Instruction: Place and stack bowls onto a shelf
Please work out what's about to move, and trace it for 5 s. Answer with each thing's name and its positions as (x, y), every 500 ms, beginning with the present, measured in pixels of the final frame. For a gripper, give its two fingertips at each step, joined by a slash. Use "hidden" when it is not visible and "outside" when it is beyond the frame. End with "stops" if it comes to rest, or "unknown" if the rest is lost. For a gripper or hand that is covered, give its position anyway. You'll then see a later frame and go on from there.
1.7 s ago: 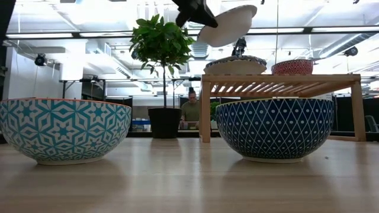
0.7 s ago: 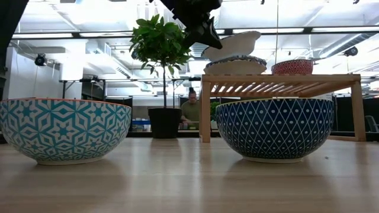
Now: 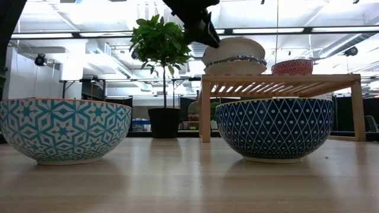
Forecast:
white plate with blue patterned rim: (233, 54) (233, 53) (234, 56) (235, 62) (235, 62) (235, 62) (235, 62) (235, 62) (235, 62) (235, 62) hidden
navy diamond-patterned bowl: (275, 129) (275, 129) (275, 129) (275, 129) (275, 129) (275, 129) (275, 129) (275, 129) (275, 129) (274, 129) (255, 91)
robot's left gripper: (218, 39)/(217, 45) (222, 20)/(223, 21) (223, 37)/(224, 37) (223, 45)/(225, 46) (199, 20)/(199, 19) (159, 2)/(159, 2) (132, 14)/(132, 14) (127, 32)/(127, 32) (123, 33)/(123, 33) stops
robot's right gripper: outside outside outside outside outside outside outside/(272, 13) (289, 45)/(299, 54) (283, 87)/(294, 94) (282, 118)/(293, 121) (281, 117)/(281, 118)

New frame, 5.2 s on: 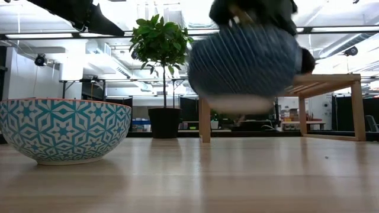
navy diamond-patterned bowl: (244, 68) (219, 30) (206, 2) (235, 15) (263, 34) (273, 49) (273, 51) (270, 50) (261, 23) (265, 0) (291, 15)
robot's left gripper: (123, 34)/(123, 34) (123, 34)/(123, 34) (123, 34)/(123, 34) (123, 34)/(123, 34) (123, 34)/(123, 34) (123, 35)/(123, 35) (123, 35)/(123, 35) (122, 35)/(122, 35) (122, 42)/(122, 42) (123, 39)/(123, 39) (124, 38)/(124, 38)
robot's right gripper: (263, 86)/(263, 86) (196, 6)/(196, 6) (219, 10)/(219, 10) (244, 26)/(244, 27) (277, 40)/(277, 40) (287, 56)/(288, 56) (288, 57)/(289, 57) (286, 54)/(286, 54) (276, 33)/(276, 33) (272, 1)/(272, 2) (302, 19)/(302, 19)

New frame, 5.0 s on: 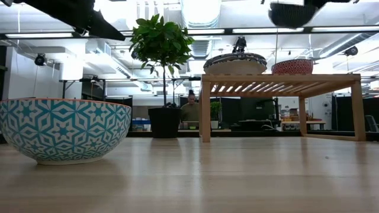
navy diamond-patterned bowl: (291, 15) (288, 41) (286, 49) (284, 57) (285, 59) (286, 60) (288, 60) stops
robot's right gripper: (302, 19)/(302, 19) (305, 41)/(305, 41) (305, 53)/(305, 53) (300, 62)/(300, 62) (299, 61)/(300, 61) (296, 55)/(303, 56) (295, 39)/(301, 41) (292, 31)/(292, 31) (274, 36)/(274, 36) (271, 45)/(271, 45) (270, 50)/(270, 50)

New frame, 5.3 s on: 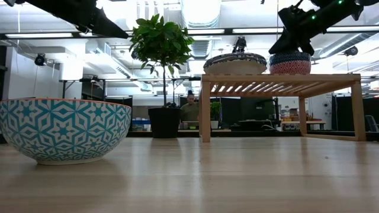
white plate with blue patterned rim: hidden hidden hidden hidden hidden hidden hidden hidden hidden (185, 32) (218, 19)
robot's left gripper: (127, 36)/(127, 36) (127, 32)/(127, 32) (128, 43)/(128, 43) (103, 99)/(103, 99) (95, 117)/(96, 117) (95, 123)/(100, 127) (95, 127)/(96, 129) (88, 123)/(88, 123) (109, 83)/(109, 83) (163, 9)/(163, 9) (196, 13)/(196, 13)
robot's right gripper: (271, 50)/(271, 50) (276, 17)/(276, 17) (281, 15)/(281, 15) (290, 5)/(290, 5) (294, 5)/(294, 5) (291, 11)/(291, 11) (290, 10)/(290, 10) (290, 10)/(290, 10) (290, 10)/(290, 10) (294, 7)/(294, 7) (295, 4)/(295, 4)

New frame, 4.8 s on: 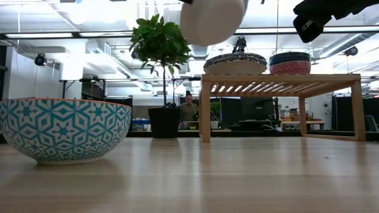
white plate with blue patterned rim: (213, 15) (221, 32) (228, 46) (230, 50) (231, 52) (233, 54) (235, 58) (237, 62) stops
robot's left gripper: outside (201, 24)/(201, 24) (202, 21)/(204, 24) (216, 5)/(219, 6) (222, 23)/(225, 25) (222, 27)/(225, 28) (223, 38)/(225, 39) outside outside outside (133, 17)/(134, 16)
robot's right gripper: (295, 4)/(295, 4) (295, 4)/(295, 4) (295, 4)/(295, 4) (295, 4)/(295, 4) (296, 4)/(296, 4) (296, 5)/(296, 5) (296, 5)/(296, 5) (296, 5)/(296, 5) (291, 19)/(291, 19) (344, 29)/(344, 29) outside

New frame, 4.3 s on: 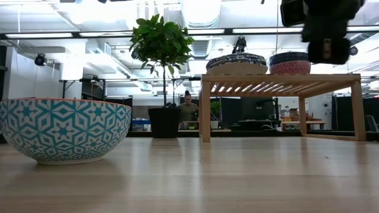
grey patterned bowl: hidden hidden hidden hidden hidden (362, 95) (313, 68) (252, 34) (227, 19) (255, 32) (281, 42)
robot's left gripper: outside (135, 10)/(135, 10) (130, 21)/(131, 21) stops
robot's right gripper: (301, 28)/(301, 28) outside outside outside outside outside outside outside (231, 18)/(231, 18) (253, 29)/(253, 29) (270, 34)/(270, 34)

